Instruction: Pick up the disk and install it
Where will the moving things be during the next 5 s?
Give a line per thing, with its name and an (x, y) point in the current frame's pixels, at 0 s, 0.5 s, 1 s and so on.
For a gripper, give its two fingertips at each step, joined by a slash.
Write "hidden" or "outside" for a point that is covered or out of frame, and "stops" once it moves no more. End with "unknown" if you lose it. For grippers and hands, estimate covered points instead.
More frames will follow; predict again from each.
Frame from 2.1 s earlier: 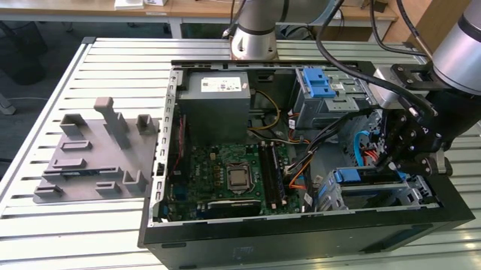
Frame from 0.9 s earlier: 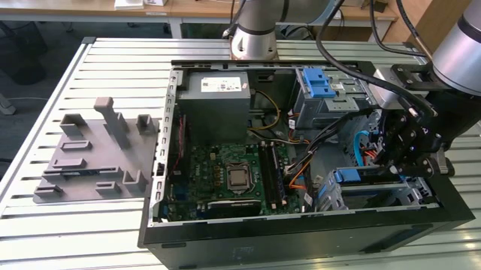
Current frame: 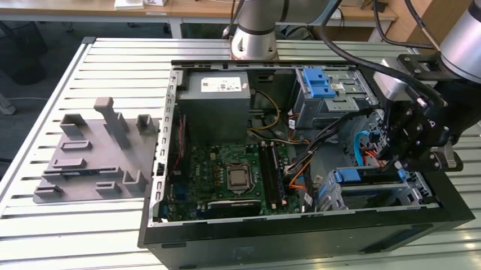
gripper: (385, 158)/(391, 169) (387, 161)/(389, 166) (388, 163)/(388, 164) (388, 163)/(388, 164) (388, 163)/(388, 163) (388, 163)/(388, 163) (385, 163)/(385, 164) (381, 164)/(381, 164) (380, 163)/(380, 164) (383, 160)/(383, 160) (378, 160)/(379, 160)

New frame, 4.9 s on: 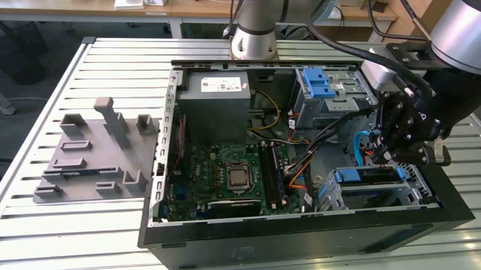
gripper: (379, 160)/(379, 160) (379, 157)/(379, 157) (381, 152)/(382, 152) (382, 147)/(382, 147) (380, 142)/(380, 142) (379, 137)/(379, 138) (379, 134)/(379, 134) (377, 131)/(377, 131) stops

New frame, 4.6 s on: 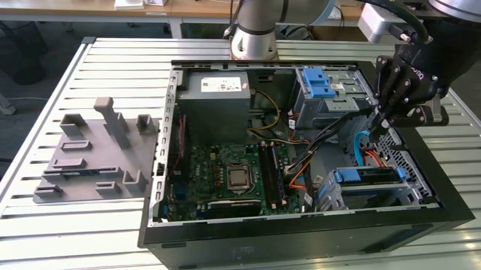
gripper: (377, 131)/(377, 131) (375, 130)/(377, 134) (375, 130)/(377, 134) (373, 129)/(377, 136) (374, 127)/(378, 135) (374, 126)/(378, 134) (372, 127)/(376, 134) (372, 129)/(375, 136) (371, 132)/(375, 140) (372, 137)/(376, 144) (372, 141)/(375, 146)

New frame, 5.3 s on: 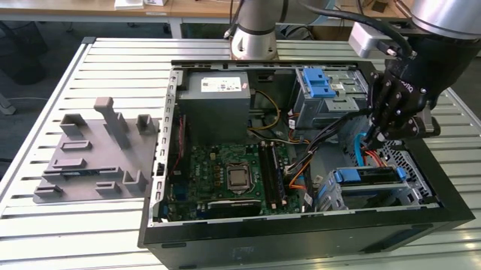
gripper: (372, 142)/(374, 145) (369, 138)/(370, 141) (370, 139)/(371, 142) (368, 143)/(370, 146) (368, 147)/(370, 150) (369, 147)/(370, 150) (370, 150)/(371, 153) (369, 154)/(371, 157) (369, 154)/(371, 158) (370, 157)/(372, 160) (371, 159)/(373, 162)

